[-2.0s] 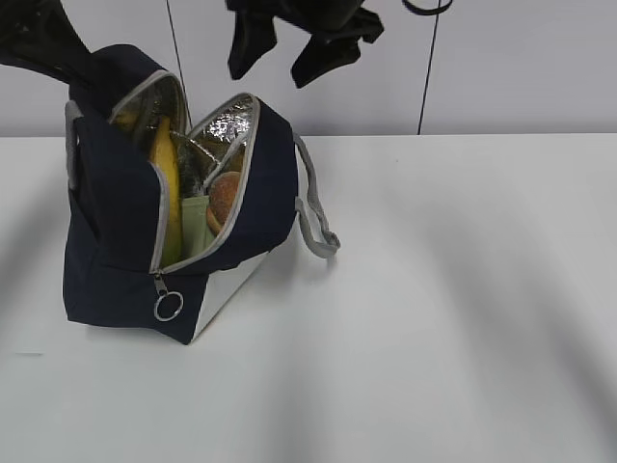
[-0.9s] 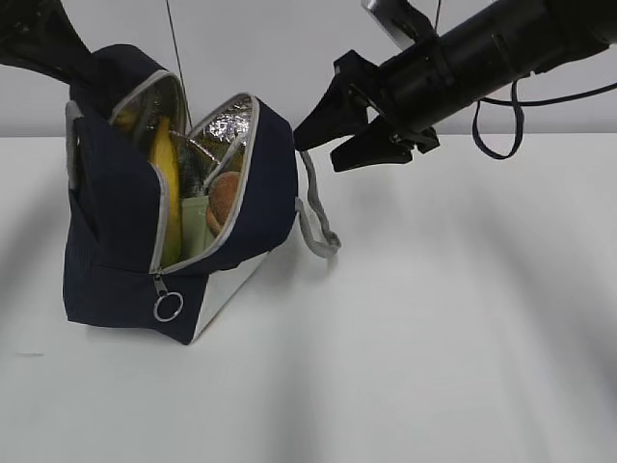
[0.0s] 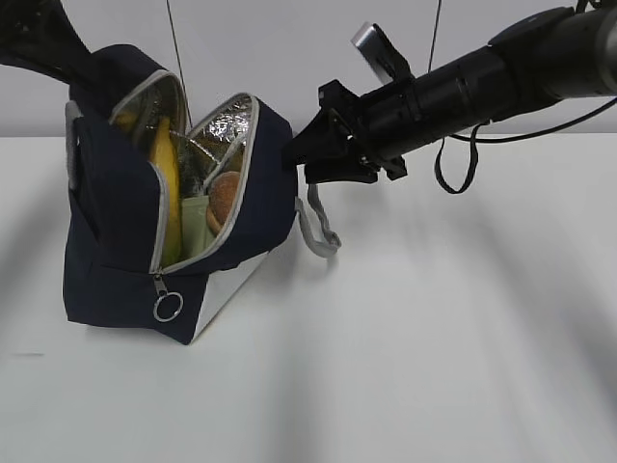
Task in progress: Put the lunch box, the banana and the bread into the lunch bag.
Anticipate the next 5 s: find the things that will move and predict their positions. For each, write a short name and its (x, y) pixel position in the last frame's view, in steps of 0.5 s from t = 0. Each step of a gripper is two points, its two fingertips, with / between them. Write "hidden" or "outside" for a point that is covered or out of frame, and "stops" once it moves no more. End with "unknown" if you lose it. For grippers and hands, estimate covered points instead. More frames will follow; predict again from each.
navy lunch bag: (169, 200) (168, 199) (174, 189) (229, 180) (294, 171) (312, 170) (317, 177) (312, 175) (320, 193) stops
yellow banana: (167, 188) (167, 188) (162, 178) (216, 171) (283, 166) (302, 169) (312, 177) (307, 177) hidden hidden hidden
brown bread roll: (227, 203) (226, 202) (223, 191) (267, 178) (323, 166) (333, 170) (329, 182) (324, 185) hidden hidden hidden
green lunch box: (193, 233) (193, 233) (189, 231) (244, 234) (309, 232) (323, 230) (328, 234) (321, 234) (332, 219) stops
robot's left gripper: (114, 86)/(114, 86) (114, 86)/(114, 86) (114, 87)/(114, 87) (165, 81)/(165, 81) (240, 70)/(240, 70) (267, 94)/(267, 94) (268, 94)/(268, 94) (265, 89)/(265, 89) (249, 101)/(271, 85) (215, 105)/(252, 83) (158, 81)/(195, 65)
robot's right gripper: (280, 166)/(300, 182) (273, 174)/(288, 186) (270, 165)/(272, 167) (308, 128)/(310, 129) (384, 94)/(386, 95) (383, 107)/(385, 108) (374, 106)/(376, 107) (372, 105)/(374, 105) (356, 97)/(386, 109) (388, 48)/(429, 56) (422, 97)/(460, 98)

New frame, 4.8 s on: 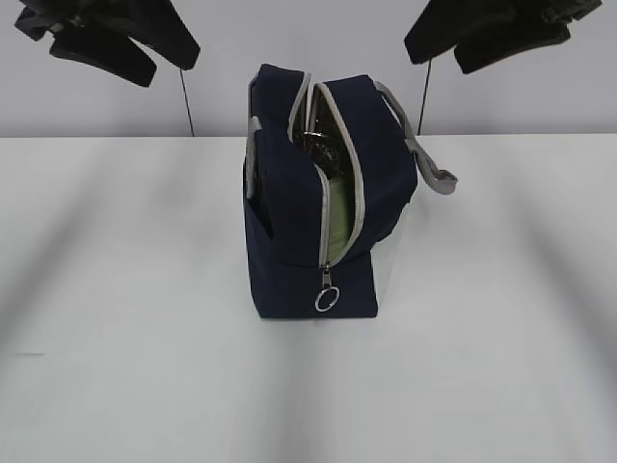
robot's left gripper: (176, 85)/(213, 67) (139, 111)/(177, 97) (141, 113)/(177, 102) (147, 122)/(183, 111) (147, 127)/(183, 117) (141, 128)/(178, 120) stops
robot's right gripper: (413, 59)/(454, 67) (434, 103)/(476, 95) (434, 130)/(476, 116) (348, 211)/(382, 170) (351, 286)/(384, 250) (349, 277)/(390, 243) (322, 361)/(361, 327) (333, 357)/(364, 327) (339, 332)/(367, 304) (326, 335)/(351, 300) (307, 331)/(331, 297)

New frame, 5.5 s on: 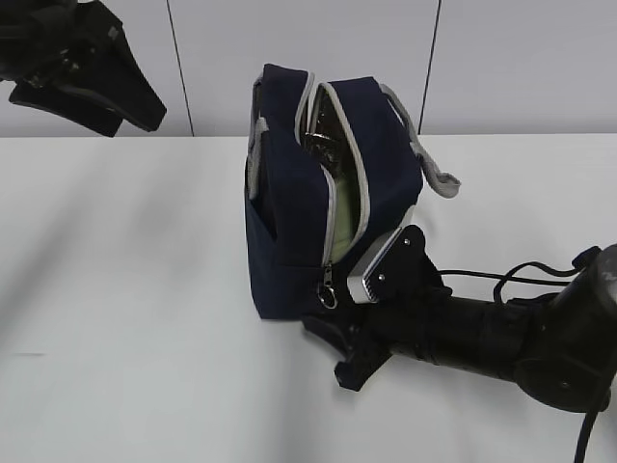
navy lunch bag: (325, 194) (325, 194) (325, 194) (325, 193) (328, 190) (319, 188) (307, 185) (302, 183) (299, 182) (295, 181) (293, 180)
robot's left gripper: (140, 129)/(177, 122) (140, 130)/(177, 122) (140, 130)/(177, 122) (140, 130)/(177, 122) (140, 130)/(177, 122) (140, 131)/(176, 123) (140, 131)/(176, 123) (163, 168)/(196, 164) (216, 176)/(243, 180) (225, 167)/(254, 176) (251, 176)/(255, 177)
robot's right gripper: (304, 330)/(322, 304) (313, 319)/(322, 307) (320, 315)/(320, 315) (329, 306)/(329, 306) (338, 267)/(339, 266) (331, 208)/(331, 208) (299, 135)/(300, 134) (280, 139)/(281, 138) (282, 136)/(282, 136) (271, 115)/(272, 115) (270, 112)/(270, 111)

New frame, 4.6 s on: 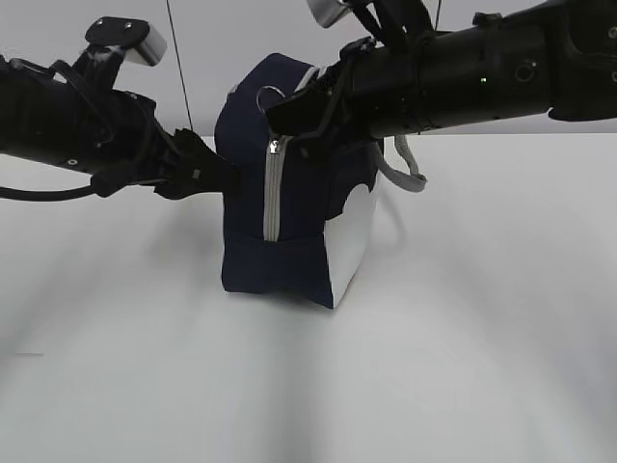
navy lunch bag: (295, 180) (293, 180) (296, 183) (297, 185) (299, 187) (298, 191) (297, 198) (299, 204) stops
robot's left gripper: (226, 168)/(255, 177) (254, 179)/(256, 180) (263, 187)/(263, 187) (265, 201)/(266, 201) (262, 208)/(263, 209) (257, 225)/(258, 225) (252, 235)/(254, 236) (251, 235)/(253, 236) (225, 181)/(247, 182) (211, 31)/(240, 12) (257, 74)/(284, 56)
robot's right gripper: (271, 116)/(271, 116) (270, 111)/(270, 111) (281, 66)/(281, 65) (275, 40)/(275, 40) (301, 11)/(301, 11) (295, 18)/(296, 18) (294, 44)/(295, 44) (315, 77)/(315, 77) (304, 64)/(304, 64) (301, 70)/(301, 70) (301, 70)/(301, 70)

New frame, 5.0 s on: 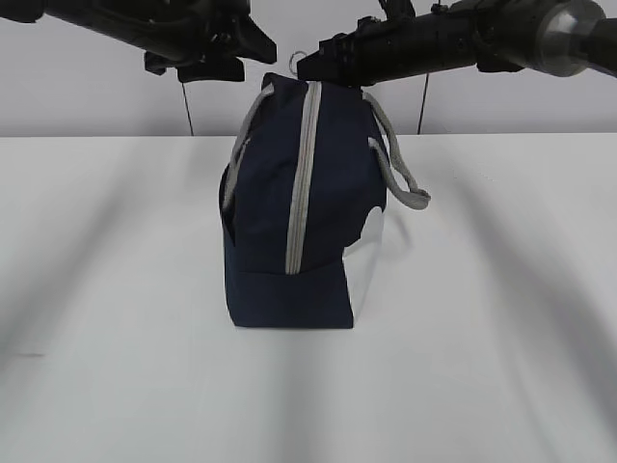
navy lunch bag: (302, 201) (303, 201) (305, 199) (309, 191) (309, 189) (310, 187) (309, 189) (306, 192) (305, 194) (299, 197) (293, 201)
robot's left gripper: (260, 77)/(287, 59) (281, 100)/(308, 84) (294, 97)/(297, 95) (299, 88)/(301, 88) (299, 79)/(301, 78) (304, 81)/(305, 81) (302, 78)/(304, 77) (299, 76)/(300, 76) (299, 77)/(300, 76) (289, 78)/(293, 77) (213, 85)/(246, 79)
robot's right gripper: (301, 70)/(301, 70) (301, 70)/(301, 70) (301, 70)/(301, 70) (313, 43)/(313, 43) (321, 41)/(322, 41) (317, 39)/(317, 40) (313, 37)/(313, 38) (308, 59)/(308, 59) (306, 73)/(306, 73) (309, 14)/(325, 22) outside

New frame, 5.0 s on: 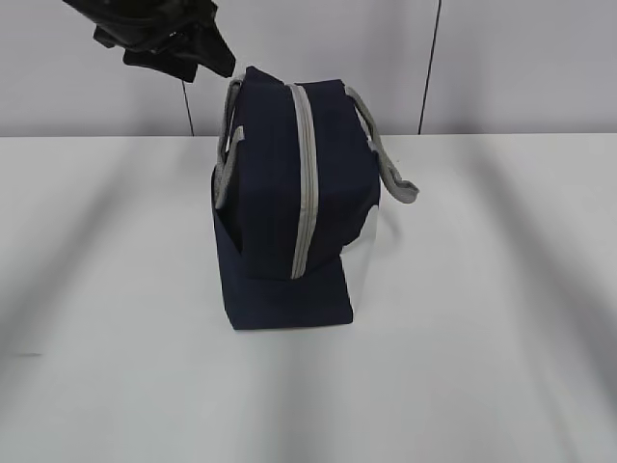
robot's left gripper: (215, 83)/(248, 77) (175, 68)/(211, 59) (98, 26)/(136, 19) outside outside outside outside outside stops
robot's right gripper: outside outside outside (372, 19)/(386, 53) (393, 106)/(414, 117) (406, 110)/(428, 118) (430, 77)/(453, 87) (470, 95)/(498, 105) (405, 182)/(433, 178) (480, 307)/(509, 286) outside

